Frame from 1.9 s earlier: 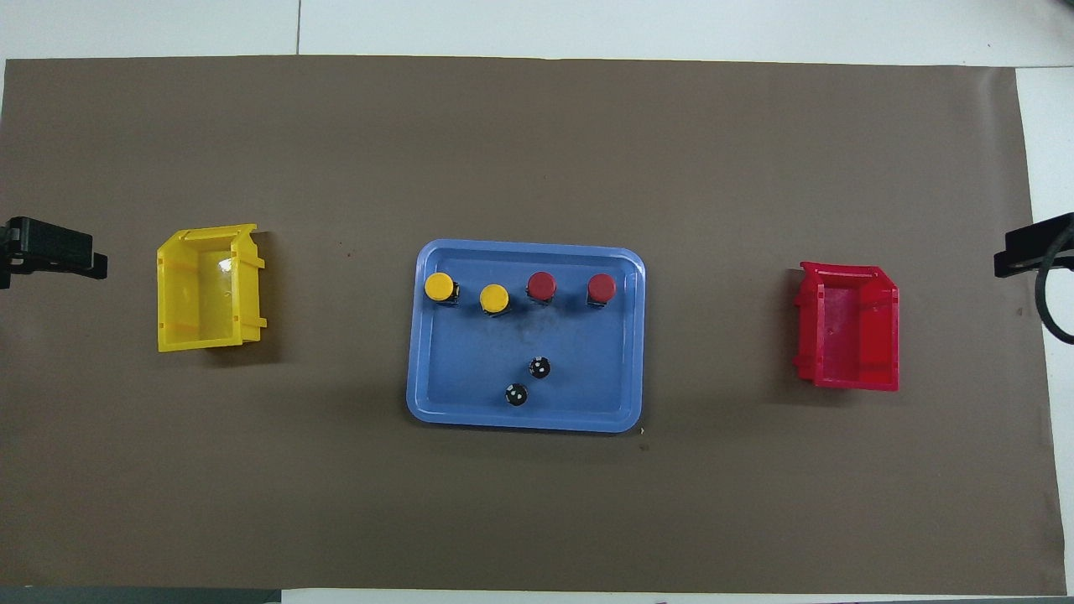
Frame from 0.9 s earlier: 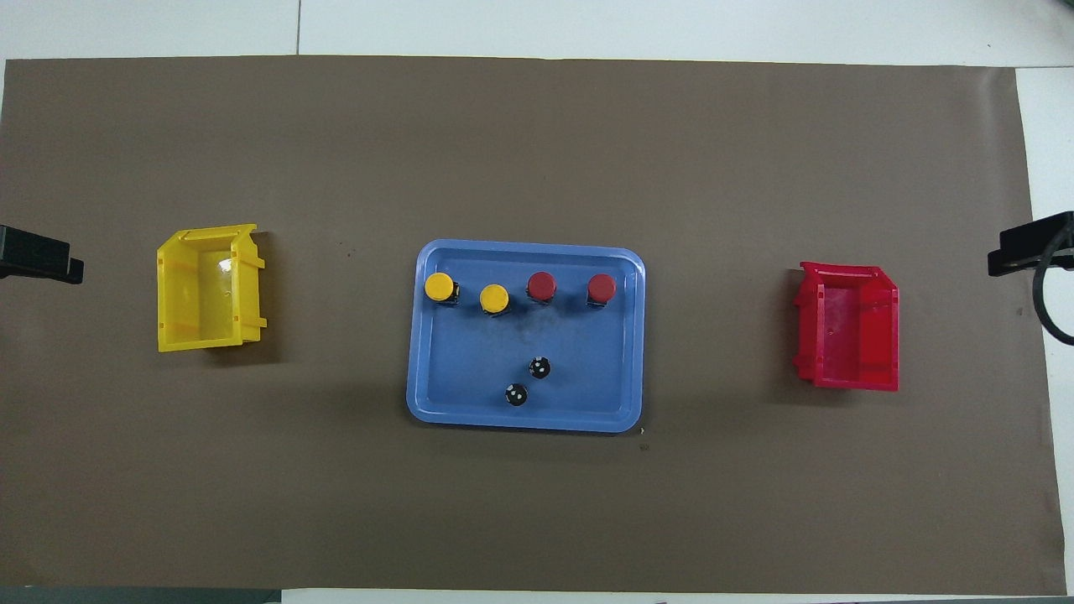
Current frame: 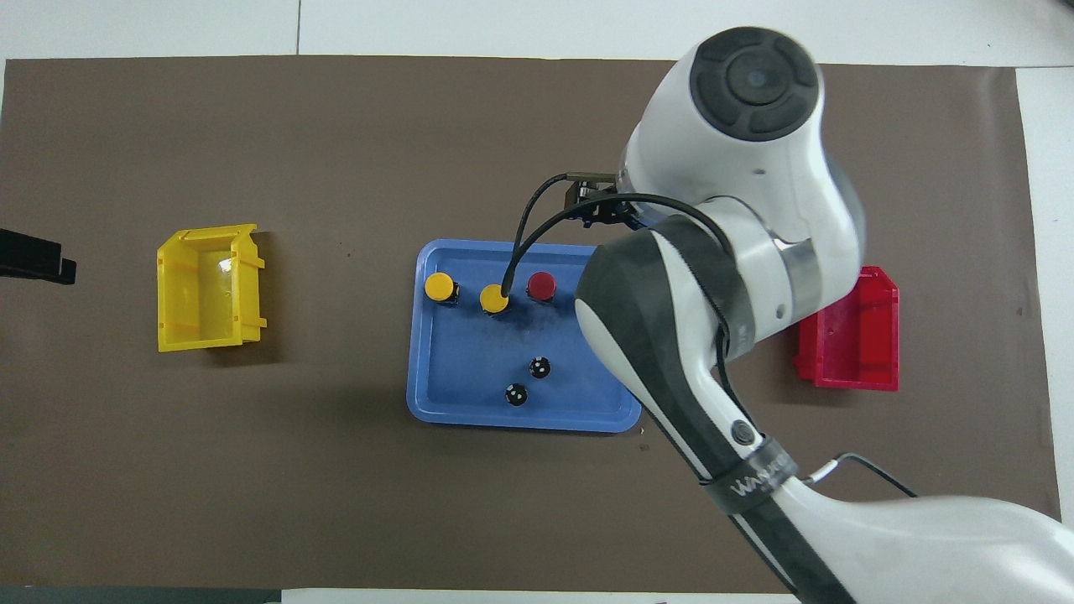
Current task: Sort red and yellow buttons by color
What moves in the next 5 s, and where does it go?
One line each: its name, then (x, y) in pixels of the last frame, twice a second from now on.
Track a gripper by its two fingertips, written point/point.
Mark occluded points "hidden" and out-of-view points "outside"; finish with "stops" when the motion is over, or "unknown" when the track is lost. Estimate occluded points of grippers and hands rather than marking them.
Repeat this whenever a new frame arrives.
red push button: hidden (601, 290) (601, 290) hidden hidden hidden (651, 269) (835, 294) (847, 321) (854, 341) (848, 341)
robot's left gripper: (61, 271)/outside (64, 274)/outside (64, 275)/outside (66, 278)/outside (71, 282)/outside (70, 281)/outside (233, 228)/(153, 244) (417, 254)/(355, 268) (449, 272)/(390, 282) (457, 278)/(403, 287) (456, 287)/(430, 293)
robot's right gripper: (671, 225)/(595, 217) (641, 263)/(578, 256) (639, 276)/(579, 268) (632, 283)/(578, 277) (626, 292)/(575, 287) (617, 291)/(586, 288) (661, 255)/(631, 252) (885, 299)/(854, 301) (897, 334)/(869, 337) (879, 339)/(852, 342) (863, 340)/(836, 343)

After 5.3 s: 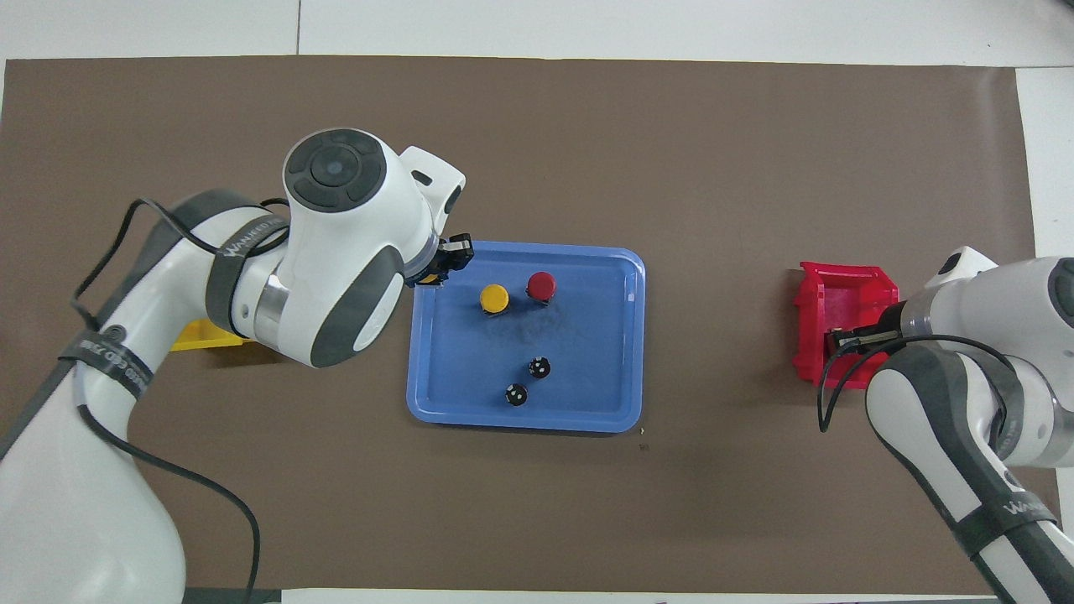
red push button: (540, 287) (540, 287) (540, 287) (540, 287) (540, 287) (540, 287) (540, 287) hidden hidden hidden (801, 265)
yellow push button: (431, 273) (233, 253) (200, 269) (204, 290) (208, 306) (210, 309) (210, 309) (210, 309) (210, 309) (210, 309) hidden
robot's left gripper: (439, 269)/(411, 277) (247, 245)/(213, 252) (200, 263)/(169, 269) (205, 290)/(177, 294) (209, 303)/(181, 307) (213, 306)/(180, 311) (176, 277)/(129, 284) (87, 251)/outside (100, 248)/(6, 244) (276, 230)/(196, 230) (465, 252)/(399, 260)
robot's right gripper: (861, 340)/(835, 344) (864, 341)/(837, 345) (876, 340)/(839, 345) (887, 281)/(839, 289) (612, 242)/(559, 237) (562, 265)/(516, 261) (565, 276)/(522, 272) (566, 281)/(526, 277) (559, 280)/(531, 277) (594, 263)/(564, 261) (834, 253)/(801, 254)

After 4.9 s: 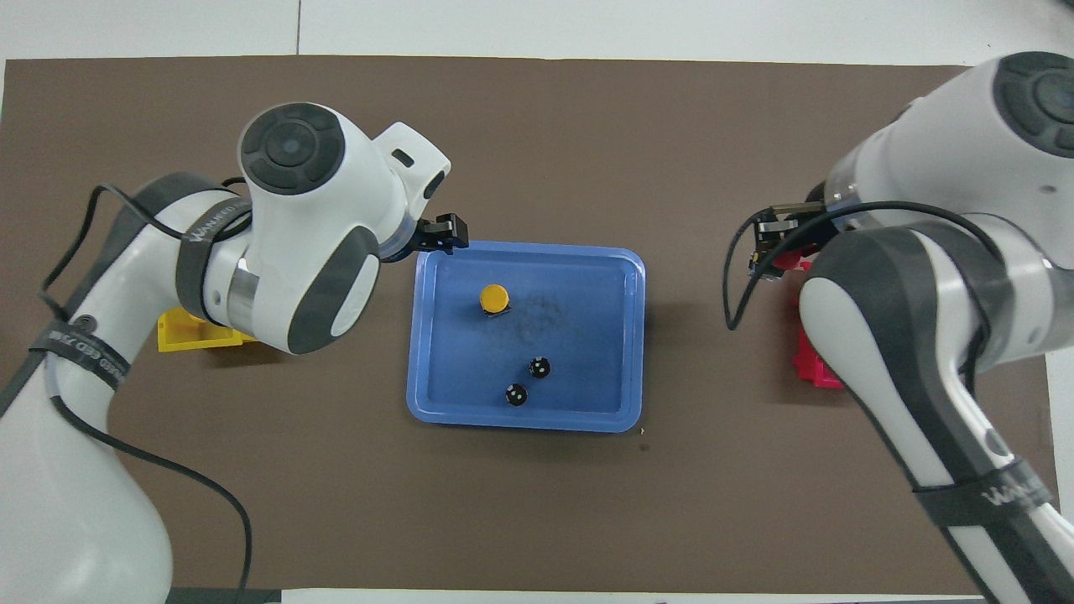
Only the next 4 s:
red push button: (789, 262) (849, 277) (855, 293) (847, 299) stops
yellow push button: (495, 299) (495, 299) (495, 299) (480, 279) (274, 213) (175, 215) (188, 240) (202, 254) (205, 255)
robot's left gripper: (443, 243)/(376, 250) (514, 276)/(451, 285) (511, 287)/(469, 296) (500, 273)/(473, 281) (282, 195)/(250, 203) (161, 204)/(130, 205) (196, 235)/(168, 234) (213, 250)/(186, 249) (201, 238)/(158, 236)
robot's right gripper: (801, 247)/(767, 248) (899, 263)/(867, 266) (888, 280)/(858, 284) (879, 287)/(850, 292) (868, 291)/(840, 296) (863, 295)/(836, 300) (871, 294)/(838, 300) (885, 289)/(848, 297) (984, 251)/(906, 265)

